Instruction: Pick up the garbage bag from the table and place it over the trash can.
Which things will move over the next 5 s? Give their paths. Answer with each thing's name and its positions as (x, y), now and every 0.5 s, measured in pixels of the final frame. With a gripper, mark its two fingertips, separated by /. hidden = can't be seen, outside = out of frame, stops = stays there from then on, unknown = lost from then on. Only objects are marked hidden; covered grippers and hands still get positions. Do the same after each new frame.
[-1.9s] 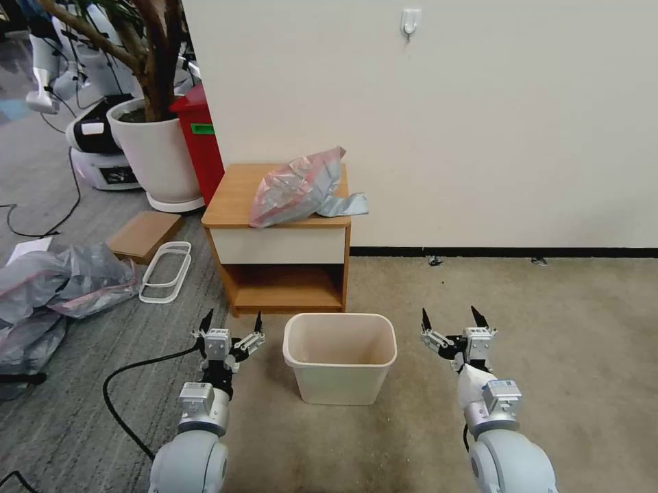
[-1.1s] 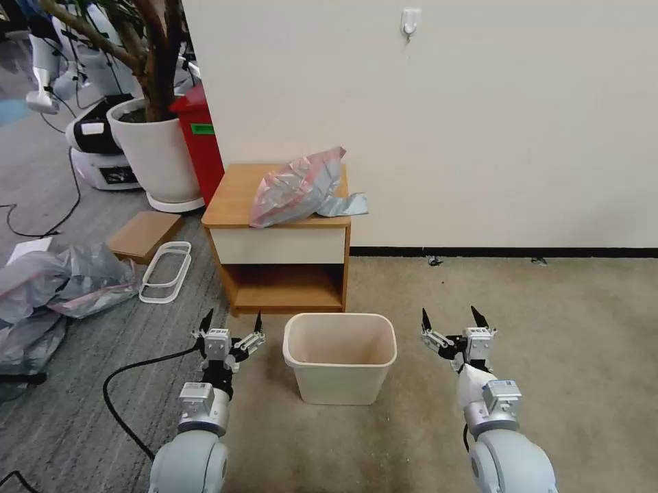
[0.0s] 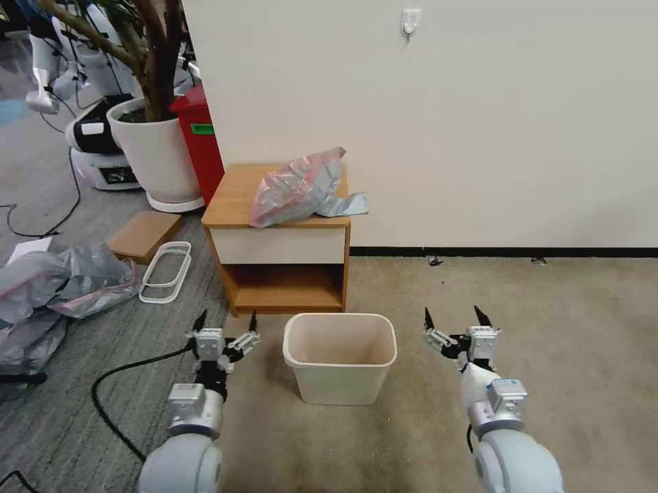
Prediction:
robot's left gripper: (209, 313)/(256, 313) (174, 319)/(228, 311) (175, 315)/(227, 308) (172, 322)/(224, 315) (164, 329)/(217, 321) (160, 335)/(214, 326) (159, 335)/(214, 326) (157, 337)/(211, 327) (155, 339)/(210, 329) (147, 343)/(202, 332) (133, 349)/(190, 336)
robot's right gripper: (475, 308)/(427, 310) (517, 304)/(459, 302) (509, 297)/(453, 293) (489, 288)/(441, 281) (461, 284)/(414, 279) (428, 271)/(393, 257) (411, 267)/(381, 249) (393, 257)/(374, 231) (386, 248)/(369, 220) (372, 233)/(355, 204) (369, 231)/(354, 203)

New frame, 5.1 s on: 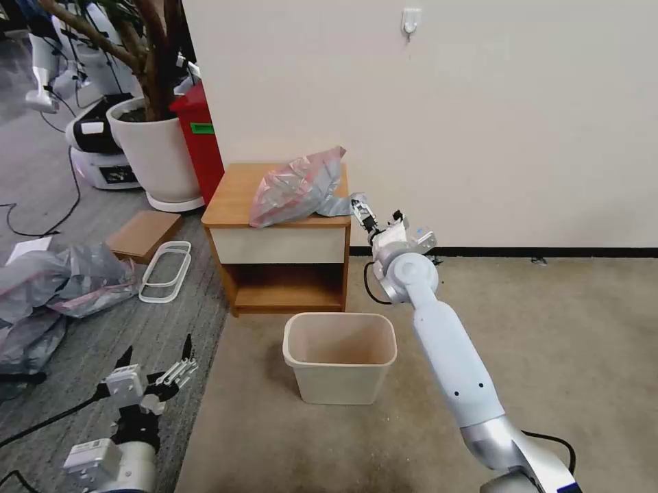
gray garbage bag: (304, 190) (304, 190) (304, 190) (302, 206) (299, 246) (295, 287) (290, 317) (285, 332) (284, 335) (292, 334) (306, 329)
robot's left gripper: (132, 350)/(189, 337) (124, 356)/(182, 342) (121, 359)/(181, 344) (122, 361)/(181, 347) (127, 361)/(186, 347) (140, 356)/(196, 343) (139, 355)/(196, 342) (142, 351)/(199, 339) (144, 351)/(200, 339) (149, 348)/(204, 337) (161, 331)/(217, 323)
robot's right gripper: (368, 228)/(353, 200) (361, 219)/(348, 191) (354, 211)/(347, 196) (353, 202)/(353, 202) (359, 208)/(359, 208) (360, 248)/(360, 248) (337, 311)/(337, 311) (334, 321)/(334, 321) (342, 322)/(336, 319) (366, 322)/(339, 312) (395, 300)/(361, 287)

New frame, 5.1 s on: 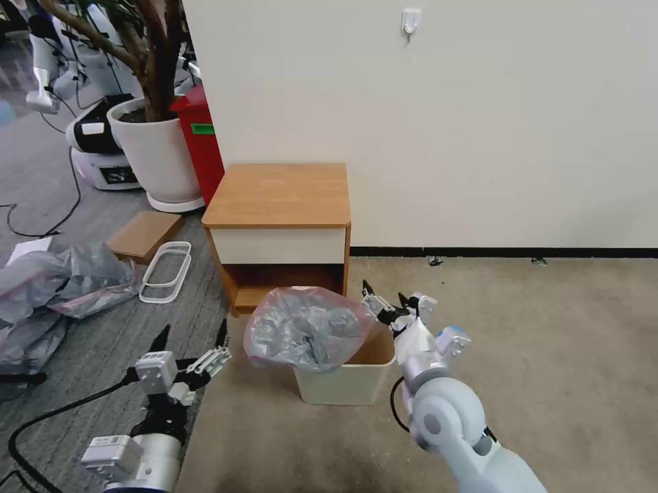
gray garbage bag: (308, 328) (312, 327) (315, 326) (315, 326) (311, 327) (314, 329) (317, 331) (319, 333) (323, 333) (324, 334) (317, 333)
robot's left gripper: (169, 329)/(225, 322) (255, 309)/(295, 305) (286, 303)/(322, 292) (278, 324)/(317, 316) (272, 336)/(311, 330) (271, 341)/(310, 337) (280, 344)/(306, 341) (280, 348)/(308, 345) (286, 341)/(309, 339) (294, 340)/(297, 340) (285, 332)/(286, 332)
robot's right gripper: (399, 295)/(365, 282) (423, 301)/(388, 286) (449, 325)/(412, 309) (457, 331)/(420, 313) (453, 329)/(421, 314) (453, 331)/(425, 317) (454, 333)/(430, 320) (456, 334)/(432, 322) (458, 333)/(435, 321) (458, 331)/(436, 319) (456, 303)/(427, 295)

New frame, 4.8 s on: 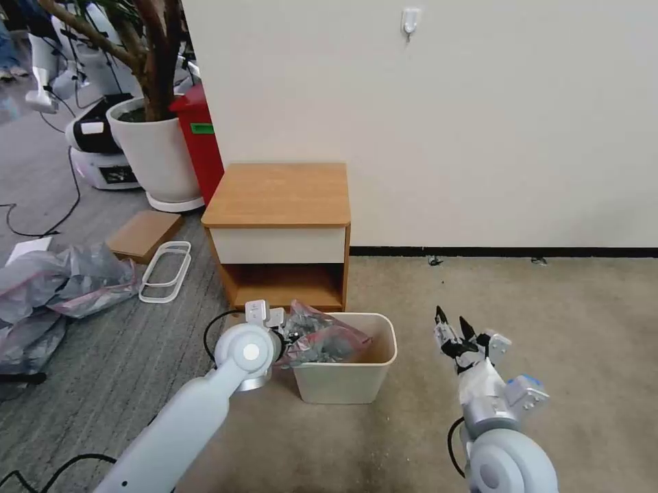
gray garbage bag: (323, 336) (308, 328) (296, 334) (294, 331) (297, 331) (301, 333) (300, 343) (311, 332) (319, 331) (316, 318) (319, 313)
beige trash can: (339, 357) (328, 344) (323, 352) (322, 348) (324, 348) (328, 350) (324, 355) (327, 357) (322, 351) (319, 333) (318, 327)
robot's left gripper: (294, 342)/(295, 341) (281, 324)/(282, 324) (278, 328)/(278, 328) (275, 323)/(276, 323) (279, 322)/(280, 322) (281, 323)/(282, 323) (278, 330)/(279, 330) (279, 330)/(279, 330) (274, 320)/(275, 320) (270, 310)/(271, 310) (270, 303)/(270, 303)
robot's right gripper: (462, 320)/(439, 309) (405, 304)/(375, 307) (350, 329)/(323, 336) (344, 339)/(319, 344) (342, 342)/(323, 347) (330, 345)/(329, 345) (324, 330)/(323, 330) (353, 303)/(353, 303) (374, 306)/(374, 306) (381, 309)/(380, 309) (392, 316)/(391, 316)

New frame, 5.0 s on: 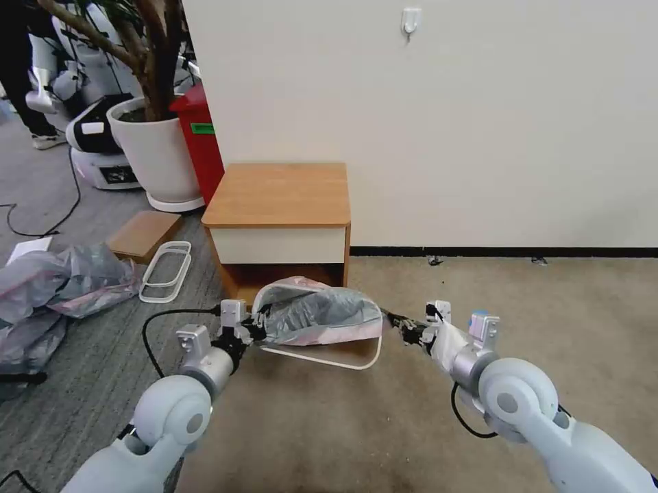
gray garbage bag: (319, 313) (319, 304) (318, 298) (318, 298) (321, 298) (324, 299) (324, 296) (324, 292) (323, 288) (323, 295) (317, 297)
beige trash can: (318, 327) (315, 314) (313, 306) (314, 305) (317, 305) (320, 305) (320, 300) (319, 294) (318, 288) (319, 295) (313, 297)
robot's right gripper: (392, 316)/(391, 316) (385, 329)/(385, 329) (422, 292)/(409, 286) (374, 321)/(352, 298) (363, 314)/(341, 291) (349, 300)/(337, 287) (342, 292)/(342, 291) (348, 292)/(348, 292) (360, 301)/(360, 301) (370, 310)/(370, 310) (362, 312)/(362, 312)

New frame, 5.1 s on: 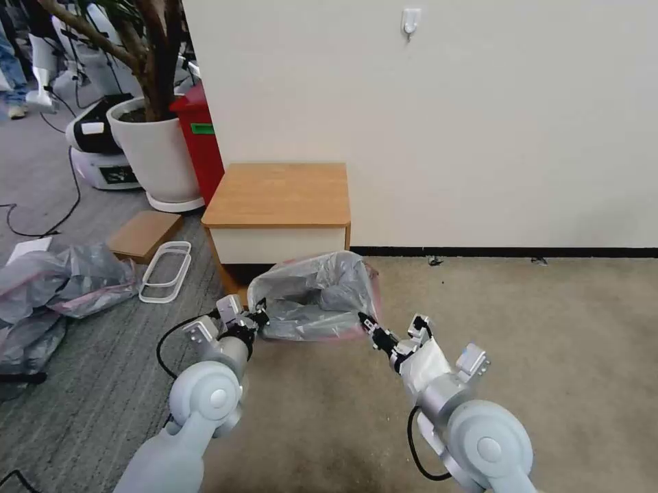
gray garbage bag: (316, 297) (316, 296) (300, 295) (295, 301) (292, 307) (292, 309) (293, 310) (295, 310) (299, 311) (302, 315) (306, 324)
beige trash can: (311, 297) (311, 295) (298, 294) (292, 299) (289, 305) (289, 306) (290, 308) (293, 309) (297, 310) (302, 318) (306, 327)
robot's left gripper: (264, 301)/(265, 301) (263, 302)/(264, 301) (246, 297)/(247, 297) (242, 295)/(243, 294) (240, 291)/(241, 291) (241, 290)/(241, 289) (242, 290)/(243, 290) (245, 290)/(246, 290) (251, 292)/(251, 292) (259, 301)/(259, 300) (263, 308)/(263, 308)
robot's right gripper: (361, 315)/(361, 315) (368, 319)/(368, 319) (379, 322)/(367, 318) (386, 313)/(366, 308) (376, 309)/(361, 312) (361, 303)/(350, 305) (358, 300)/(355, 301) stops

